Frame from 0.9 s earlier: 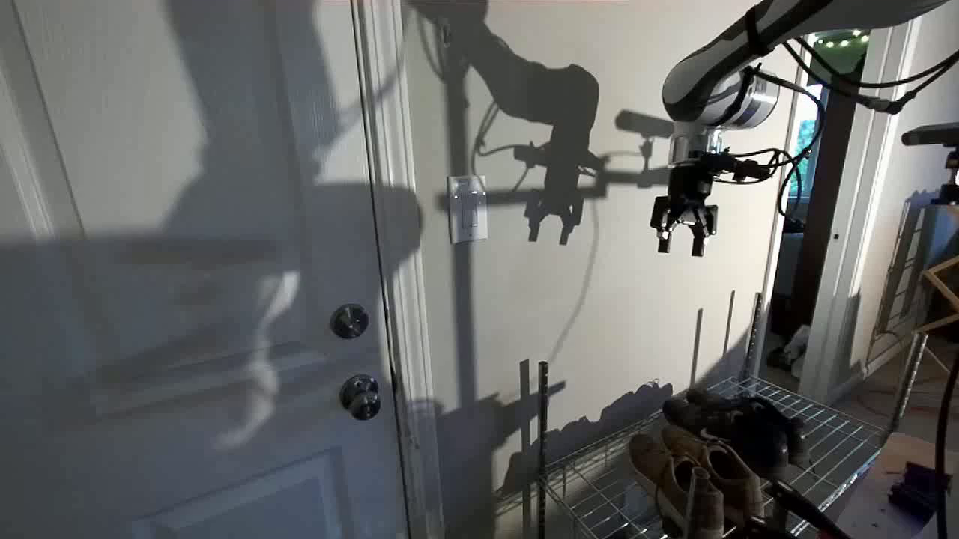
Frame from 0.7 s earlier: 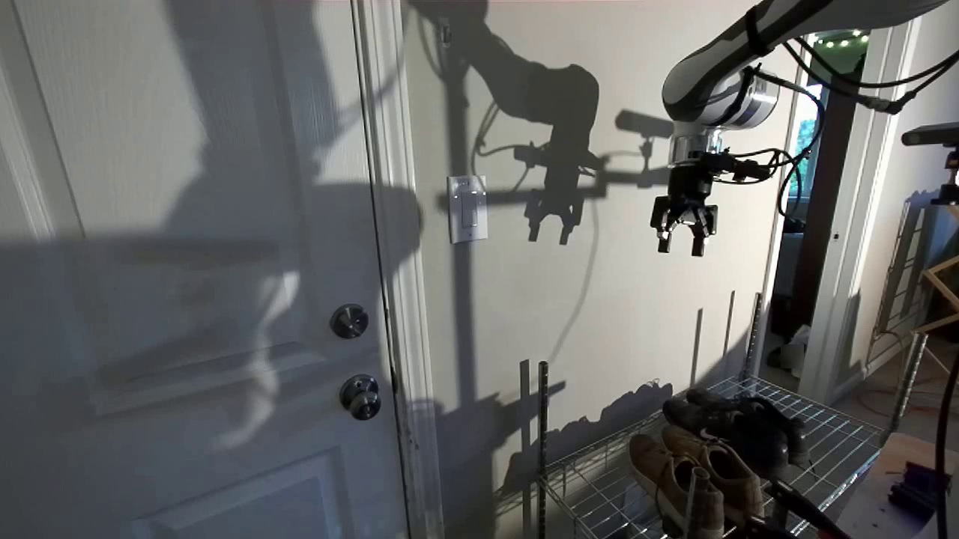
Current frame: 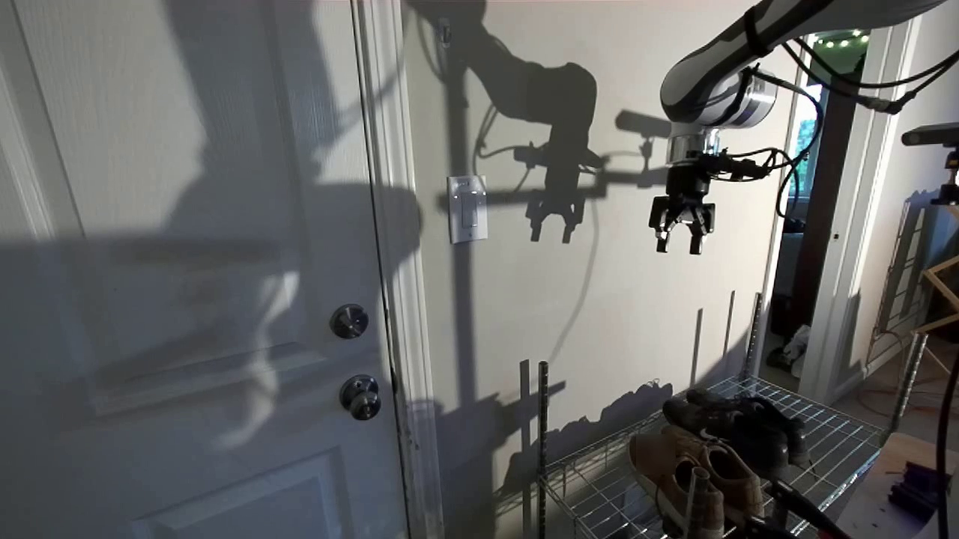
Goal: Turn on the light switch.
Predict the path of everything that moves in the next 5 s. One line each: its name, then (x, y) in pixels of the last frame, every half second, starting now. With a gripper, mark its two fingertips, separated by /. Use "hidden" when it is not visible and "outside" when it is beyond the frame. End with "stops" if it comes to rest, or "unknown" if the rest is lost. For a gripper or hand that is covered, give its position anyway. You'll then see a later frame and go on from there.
gripper: (696, 254)/(665, 253) (691, 244)/(664, 254) (680, 251)/(656, 272) (657, 272)/(638, 297) (606, 249)/(589, 275) (600, 235)/(583, 262) (593, 235)/(575, 260) (553, 242)/(538, 255) (523, 238)/(520, 240) (503, 221)/(502, 222) (487, 187)/(485, 188)

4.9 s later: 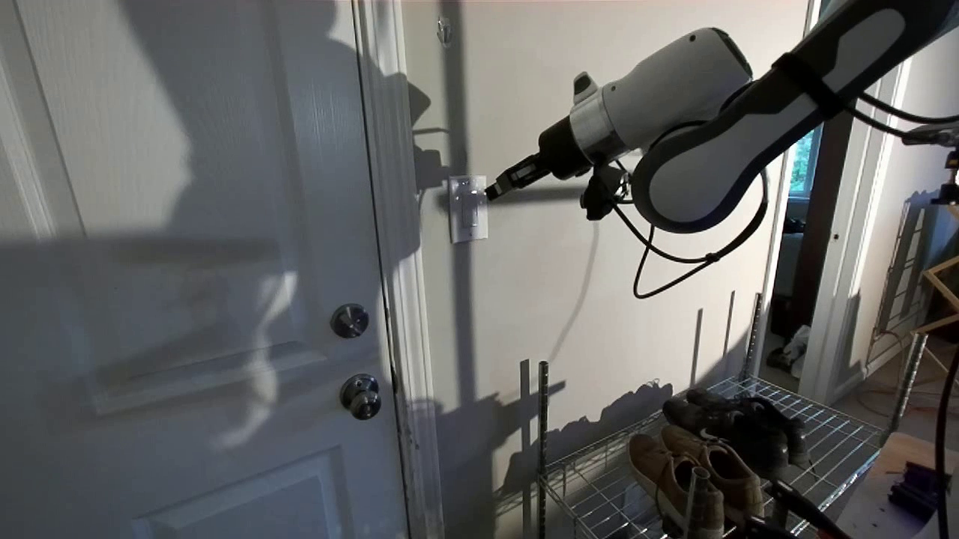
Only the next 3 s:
gripper: (490, 194)/(488, 195) (493, 197)/(491, 197) (489, 207)/(487, 208) (485, 203)/(483, 204) (481, 205)/(479, 205) (471, 204)/(470, 204) (465, 206)/(463, 206)

